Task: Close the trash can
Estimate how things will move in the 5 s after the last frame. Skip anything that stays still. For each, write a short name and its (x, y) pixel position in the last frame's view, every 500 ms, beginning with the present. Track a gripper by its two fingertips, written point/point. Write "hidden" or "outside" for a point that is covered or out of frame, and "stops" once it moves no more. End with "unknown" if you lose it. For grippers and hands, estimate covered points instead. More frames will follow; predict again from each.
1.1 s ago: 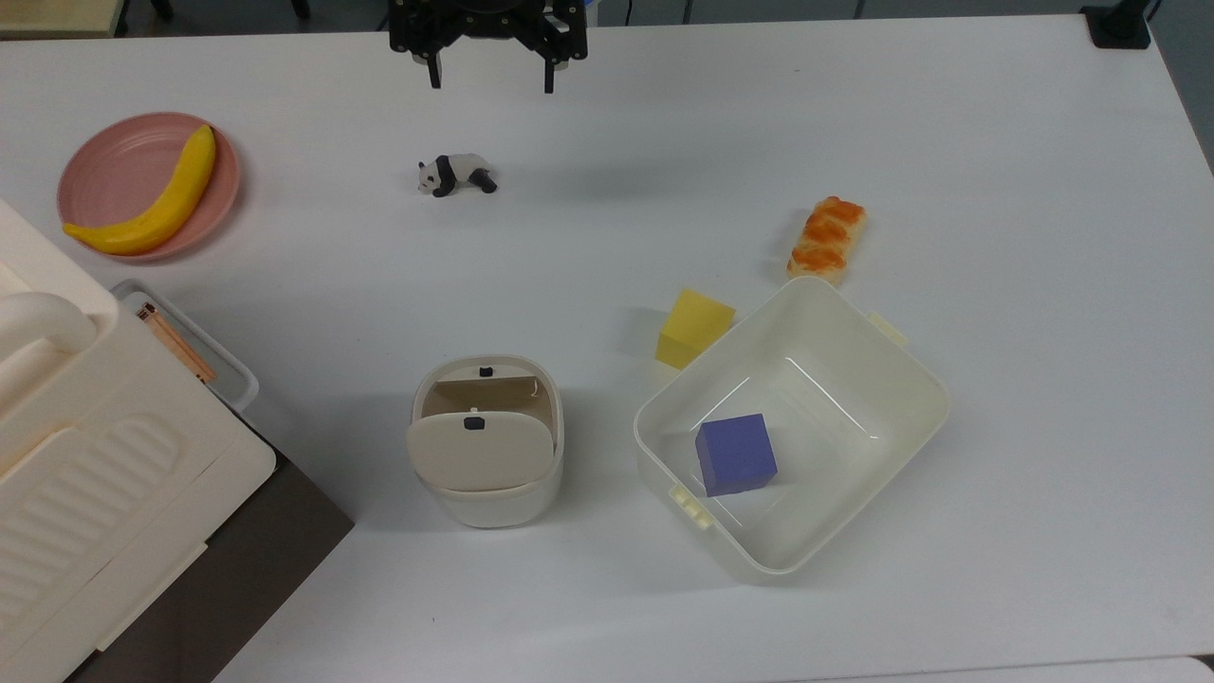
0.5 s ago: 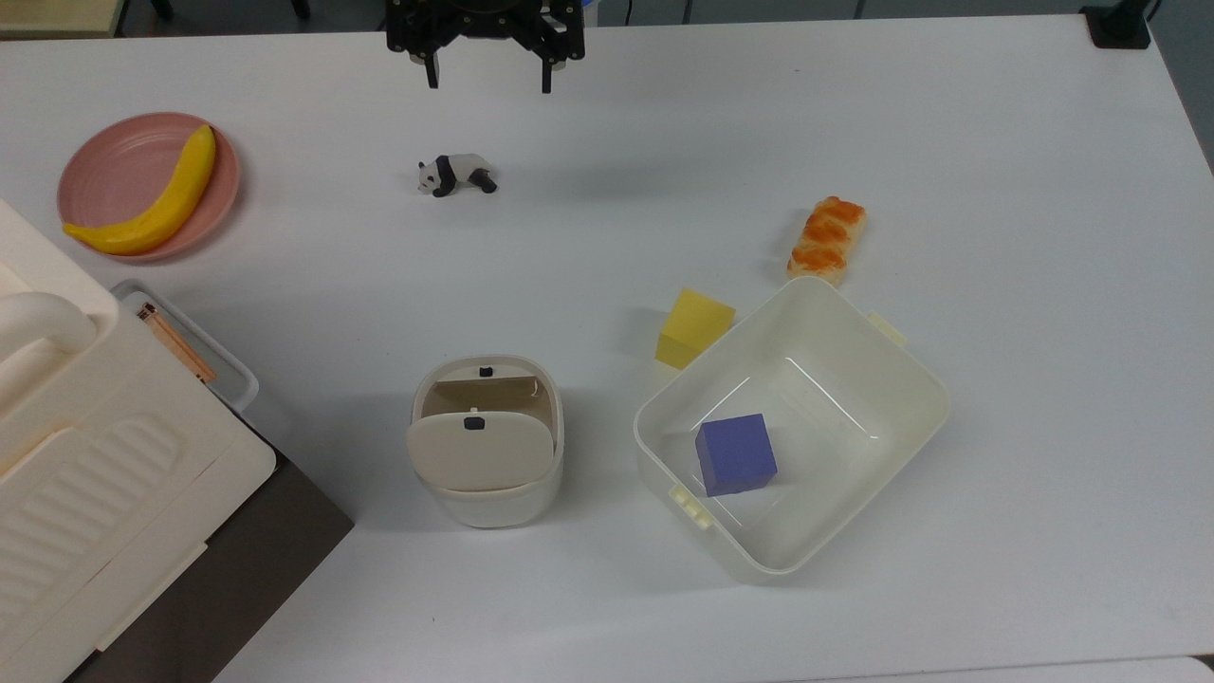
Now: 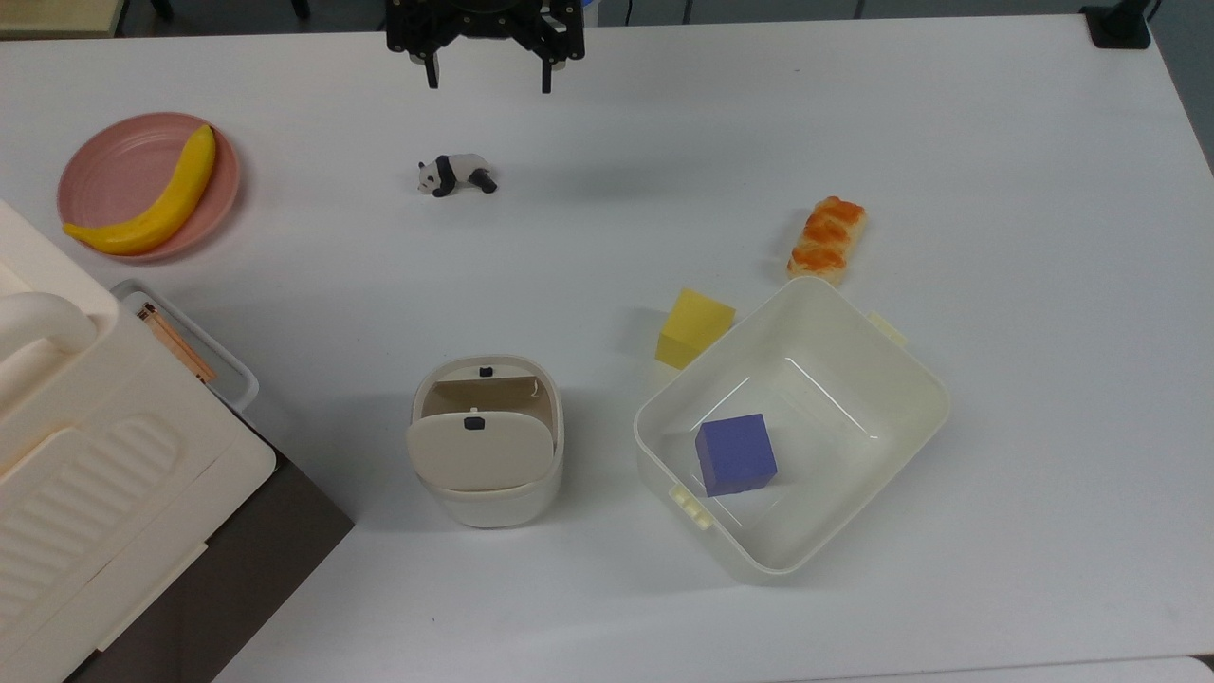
white trash can lid: (480, 452) (480, 452) (480, 452) (480, 452) (480, 452) (480, 452) (480, 452) (480, 452) (480, 448) (481, 436) (484, 425)
gripper: (443, 86)/(545, 90) (444, 87)/(544, 91) (467, 96)/(522, 98) (496, 104)/(497, 104) (494, 169)/(495, 169) (485, 244)/(486, 244) (479, 354)/(480, 354) (487, 423)/(488, 423) (478, 440)/(479, 440) (470, 432)/(471, 431) (474, 417)/(475, 417)

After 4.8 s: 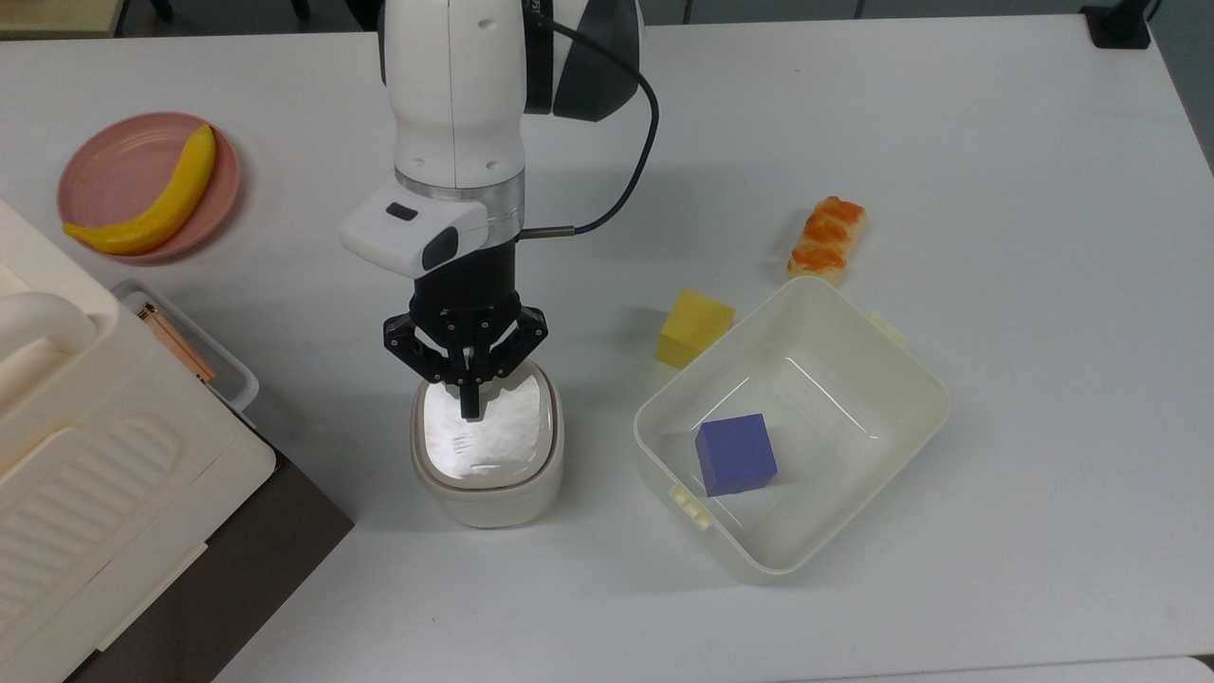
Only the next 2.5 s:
gripper: (471, 417)/(472, 417) (475, 419)/(476, 419) (473, 368)/(474, 367) (480, 215)/(482, 215) (479, 112)/(510, 113) (438, 76)/(542, 80)

